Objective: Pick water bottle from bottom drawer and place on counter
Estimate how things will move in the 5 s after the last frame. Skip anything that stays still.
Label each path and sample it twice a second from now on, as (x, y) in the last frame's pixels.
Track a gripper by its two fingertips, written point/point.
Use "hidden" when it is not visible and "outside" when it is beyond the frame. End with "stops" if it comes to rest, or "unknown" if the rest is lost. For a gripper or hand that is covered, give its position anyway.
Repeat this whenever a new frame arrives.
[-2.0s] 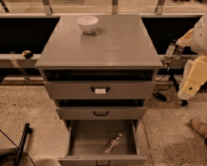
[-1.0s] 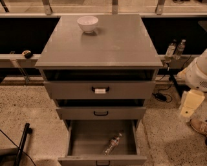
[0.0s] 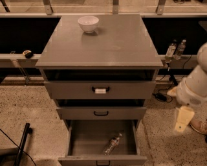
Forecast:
robot gripper: (167, 93)/(177, 133) (161, 104)/(171, 145) (153, 110)/(164, 151) (138, 117)/(152, 157) (132, 114)/(146, 153) (126, 118)/(139, 154) (120, 122)/(132, 156) (118, 122)/(130, 154) (115, 122)/(128, 153) (112, 123)/(125, 151) (107, 125)/(123, 149)

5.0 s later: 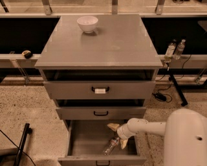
clear plastic water bottle: (112, 144) (112, 144) (112, 144) (113, 145) (114, 146) (114, 143) (116, 140) (128, 136) (142, 129) (161, 111) (169, 100)
robot gripper: (107, 125)/(123, 149) (106, 130)/(123, 151) (105, 134)/(122, 154) (107, 140)/(118, 154) (109, 143)/(116, 151) (110, 140)/(115, 148) (112, 136)/(116, 146) (124, 130)/(128, 141) (139, 123)/(145, 135) (158, 105)/(163, 118) (166, 93)/(171, 106)

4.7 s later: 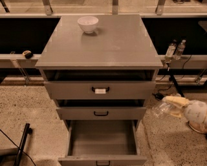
clear plastic water bottle: (166, 106) (171, 98) (175, 87) (179, 70) (170, 51) (148, 43) (129, 45) (119, 45) (120, 41) (110, 39) (78, 36)
robot gripper: (162, 99)/(168, 112) (168, 90)/(172, 103) (173, 79)/(177, 93) (178, 61)/(183, 76) (166, 45)/(172, 59) (141, 39)/(150, 50) (122, 42)/(133, 51) (112, 41)/(123, 49) (112, 37)/(123, 46) (111, 32)/(125, 47) (107, 21)/(130, 52)

